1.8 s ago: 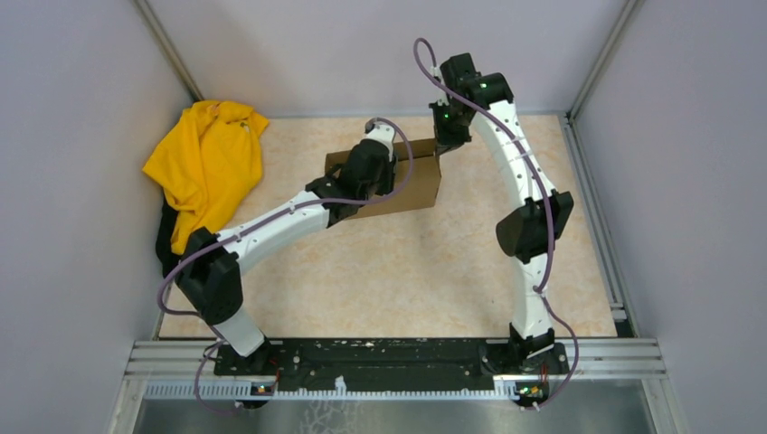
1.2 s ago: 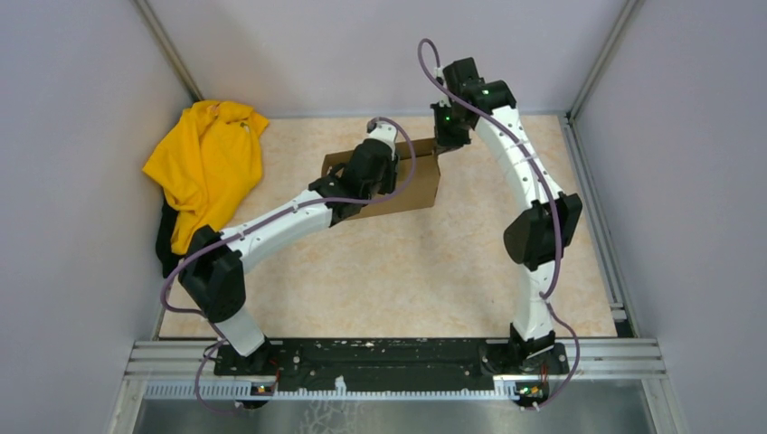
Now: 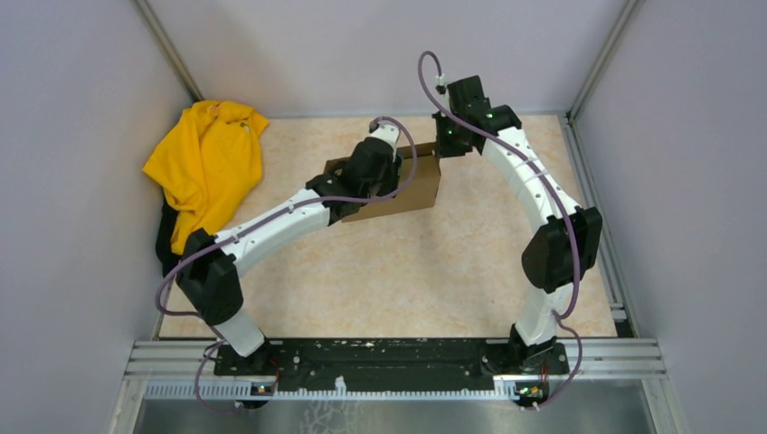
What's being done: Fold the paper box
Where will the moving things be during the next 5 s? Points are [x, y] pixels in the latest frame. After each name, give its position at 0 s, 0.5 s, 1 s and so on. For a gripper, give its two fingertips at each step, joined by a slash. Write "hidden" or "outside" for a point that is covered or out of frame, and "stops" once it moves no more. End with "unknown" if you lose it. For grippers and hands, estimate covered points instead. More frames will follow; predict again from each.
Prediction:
robot's left gripper: [379, 174]/[396, 178] [316, 160]/[337, 162] [308, 176]/[330, 179] [313, 175]/[330, 177] [321, 175]/[327, 176] [329, 166]/[331, 167] [328, 171]/[330, 172] [330, 168]/[330, 168] [333, 165]/[333, 165] [336, 161]/[336, 161] [339, 161]/[339, 161]

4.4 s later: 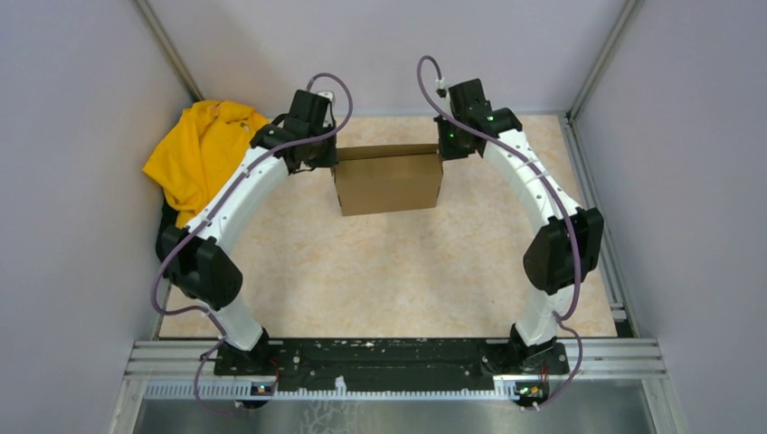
brown cardboard box: [388, 179] [390, 179] [391, 180] [393, 182] [395, 184] [397, 186] [399, 188] [401, 190] [403, 191] [404, 196] [405, 204]
robot's left gripper: [336, 162]/[336, 162] [339, 161]/[339, 161] [339, 162]/[339, 162] [341, 166]/[341, 166] [344, 170]/[344, 170] [345, 172]/[345, 172] [347, 173]/[347, 173] [349, 173]/[349, 173] stops
robot's right gripper: [440, 158]/[440, 158] [442, 160]/[443, 160] [443, 161]/[443, 161] [444, 164]/[444, 163] [447, 165]/[447, 165] [448, 166]/[449, 166] [444, 173]/[454, 172] [446, 176]/[460, 175] [447, 142]/[457, 142] [437, 163]/[442, 163] [439, 181]/[444, 180]

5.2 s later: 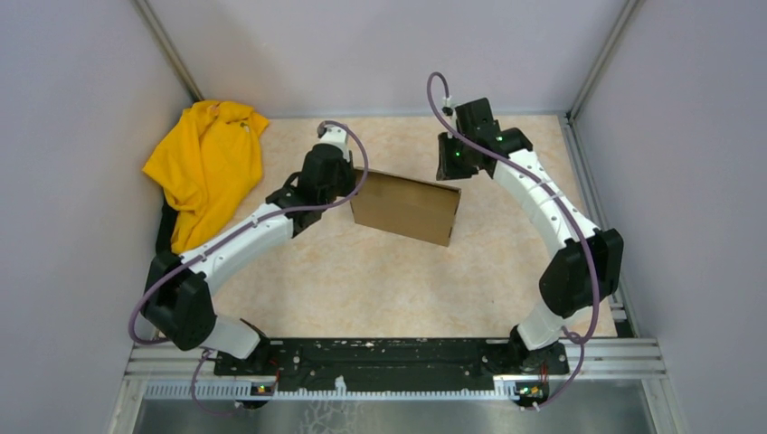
brown cardboard box: [405, 206] [404, 207] [401, 205] [399, 204] [399, 204] [399, 204] [399, 207] [416, 202] [422, 203] [427, 203] [431, 201]
robot's left gripper: [352, 176]/[356, 176] [349, 178]/[361, 179] [341, 177]/[367, 182] [331, 173]/[359, 178] [331, 182]/[337, 183] [368, 221]/[372, 222] [388, 228]/[392, 228] [396, 210]/[400, 211] [402, 201]/[407, 202] [410, 198]/[415, 199] [414, 201]/[419, 202]
robot's right gripper: [438, 177]/[443, 177] [437, 175]/[442, 174] [436, 175]/[442, 174] [436, 175]/[441, 174] [434, 162]/[439, 162] [423, 163]/[426, 163] [424, 180]/[426, 180] [428, 194]/[431, 193] [439, 210]/[442, 209] [447, 213]/[450, 213] [448, 211]/[449, 211]

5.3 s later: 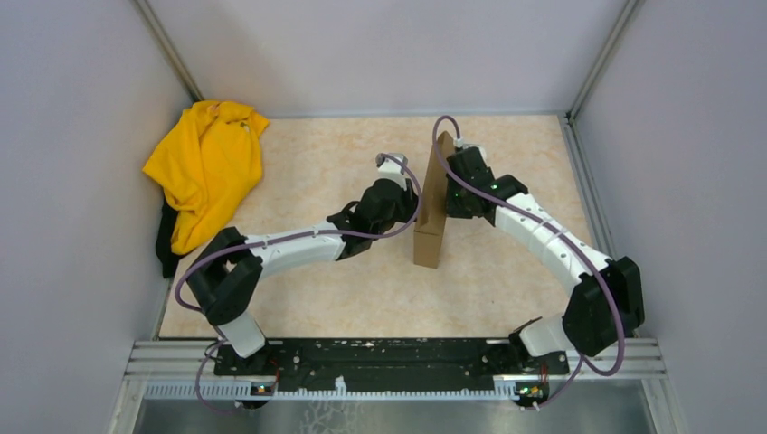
brown cardboard box: [434, 200] [434, 199] [443, 200] [453, 201] stops
robot's left gripper: [417, 200]/[422, 200] [417, 200]/[422, 200] [421, 204]/[427, 205] [422, 203]/[428, 204] [419, 193]/[425, 194] [420, 191]/[426, 192] [419, 191]/[426, 192] [417, 182]/[425, 182] [426, 167]/[434, 168] [422, 173]/[430, 175] [390, 128]/[403, 129]
robot's right gripper: [449, 211]/[450, 211] [448, 210]/[450, 210] [457, 198]/[462, 198] [449, 170]/[454, 170] [446, 166]/[450, 166] [446, 167]/[449, 167] [448, 153]/[452, 153] [451, 156]/[455, 156] [446, 170]/[450, 170] [446, 173]/[449, 173] [450, 150]/[457, 150]

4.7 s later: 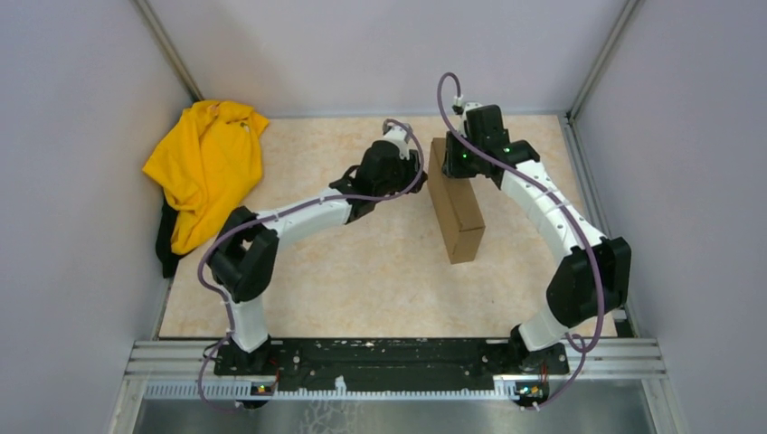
brown cardboard box: [455, 200] [455, 200] [455, 200] [454, 200] [450, 200] [448, 200] [459, 206] [464, 209] [460, 207] [441, 204] [409, 206]
robot's left gripper: [413, 173]/[424, 175] [403, 103]/[416, 106] [434, 135]/[445, 140] [438, 137]/[448, 142] [431, 145]/[441, 150] [391, 185]/[403, 189] [367, 184]/[389, 188] [381, 176]/[406, 178] [386, 175]/[410, 178] [367, 202]/[392, 205] [329, 213]/[358, 214]
robot's right gripper: [444, 171]/[450, 171] [458, 165]/[462, 165] [468, 216]/[471, 216] [465, 221]/[468, 221] [458, 222]/[461, 222] [455, 243]/[458, 243] [471, 226]/[480, 228] [510, 214]/[540, 235] [522, 230]/[535, 241] [497, 206]/[507, 211] [461, 201]/[471, 204]

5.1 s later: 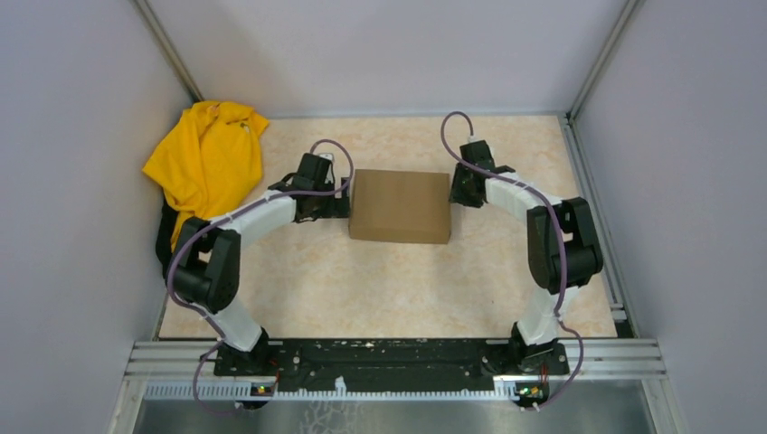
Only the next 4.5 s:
robot's left gripper: [320, 213]/[349, 213] [299, 209]/[330, 204] [275, 168]/[308, 163] [274, 208]/[306, 207] [269, 218]/[300, 219] [271, 203]/[301, 206] [264, 208]/[295, 209] stops
robot's right gripper: [451, 200]/[462, 203] [445, 195]/[478, 200] [476, 160]/[516, 160] [504, 208]/[539, 216] [505, 213]/[538, 221] [500, 211]/[534, 215] [494, 204]/[528, 207] [497, 205]/[531, 209] [505, 204]/[539, 212] [505, 204]/[539, 212]

